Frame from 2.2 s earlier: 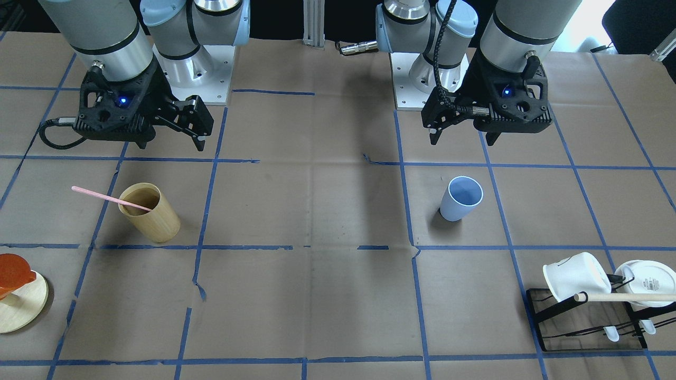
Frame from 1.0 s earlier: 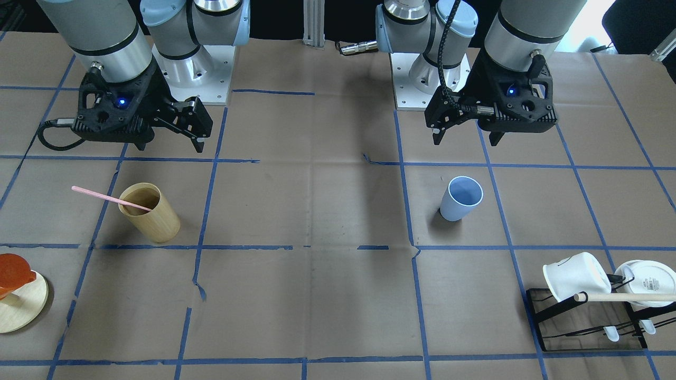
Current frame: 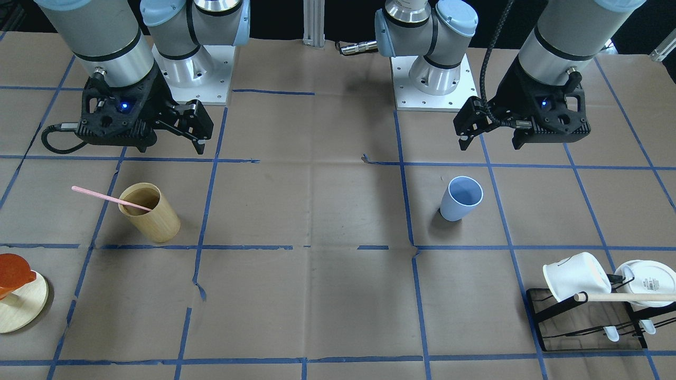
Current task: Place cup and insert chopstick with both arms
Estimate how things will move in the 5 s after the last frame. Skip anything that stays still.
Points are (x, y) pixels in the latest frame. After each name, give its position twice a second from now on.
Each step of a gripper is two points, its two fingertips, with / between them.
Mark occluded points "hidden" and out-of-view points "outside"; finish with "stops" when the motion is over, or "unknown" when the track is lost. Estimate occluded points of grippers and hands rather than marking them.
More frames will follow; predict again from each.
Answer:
light blue cup: (461, 198) (461, 198) (461, 198) (461, 198) (460, 200) (459, 201) (458, 203) (405, 211) (346, 221) (314, 232) (311, 236)
robot's left gripper: (513, 145)/(465, 146) (526, 150)/(482, 151) (512, 164)/(473, 166) (502, 183)/(467, 185) (493, 190)/(461, 192) (480, 194)/(467, 194) (475, 198)/(474, 198) (427, 204)/(425, 204) (361, 208)/(360, 208) (330, 225)/(329, 225) (334, 227)/(323, 229)
robot's right gripper: (200, 151)/(148, 149) (195, 155)/(141, 161) (155, 160)/(100, 178) (118, 161)/(70, 189) (104, 150)/(70, 187) (108, 155)/(84, 194) (106, 165)/(85, 204) (110, 168)/(94, 207) (109, 170)/(95, 207) (102, 172)/(88, 209) (101, 177)/(88, 206)

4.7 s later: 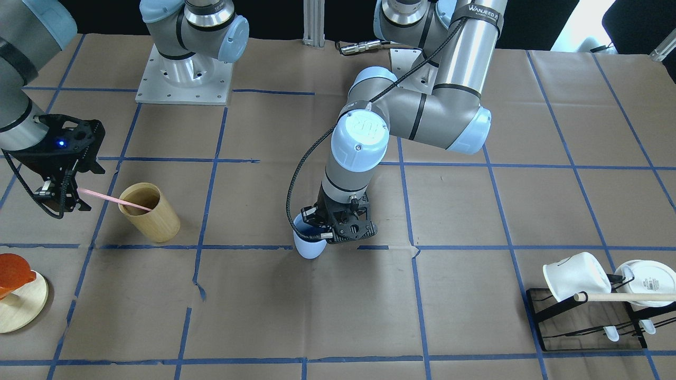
pink chopstick: (117, 201) (117, 201) (118, 201) (121, 203) (123, 204) (115, 202) (103, 196) (90, 191) (75, 176) (149, 179) (229, 186)
robot's left gripper: (329, 227)/(327, 228) (337, 225)/(321, 228) (364, 203)/(322, 206) (427, 158)/(379, 154) (480, 132)/(433, 131) stops
robot's right gripper: (101, 173)/(87, 208) (100, 180)/(91, 204) (99, 186)/(93, 200) (94, 188)/(90, 196) (93, 190)/(92, 194) (92, 190)/(90, 194) (77, 190)/(75, 194) (49, 172)/(46, 176) (18, 144)/(15, 149) (85, 140)/(82, 144) (194, 161)/(192, 165)

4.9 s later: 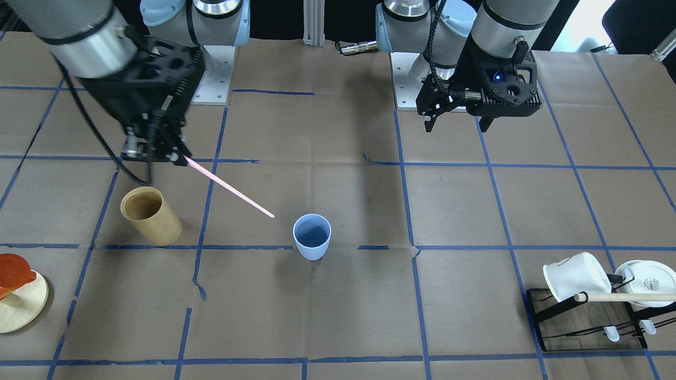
pink chopstick: (226, 185) (251, 199) (276, 213) (283, 215) (289, 217) (290, 221) (291, 225) stops
robot's right gripper: (183, 158)/(181, 162) (243, 177)/(242, 181) (248, 191)/(246, 195) (247, 192)/(245, 196) (257, 194)/(256, 198) (273, 186)/(266, 213) (277, 178)/(255, 220) (260, 169)/(211, 196) (207, 162)/(147, 168) (202, 147)/(146, 149) (202, 143)/(147, 143)

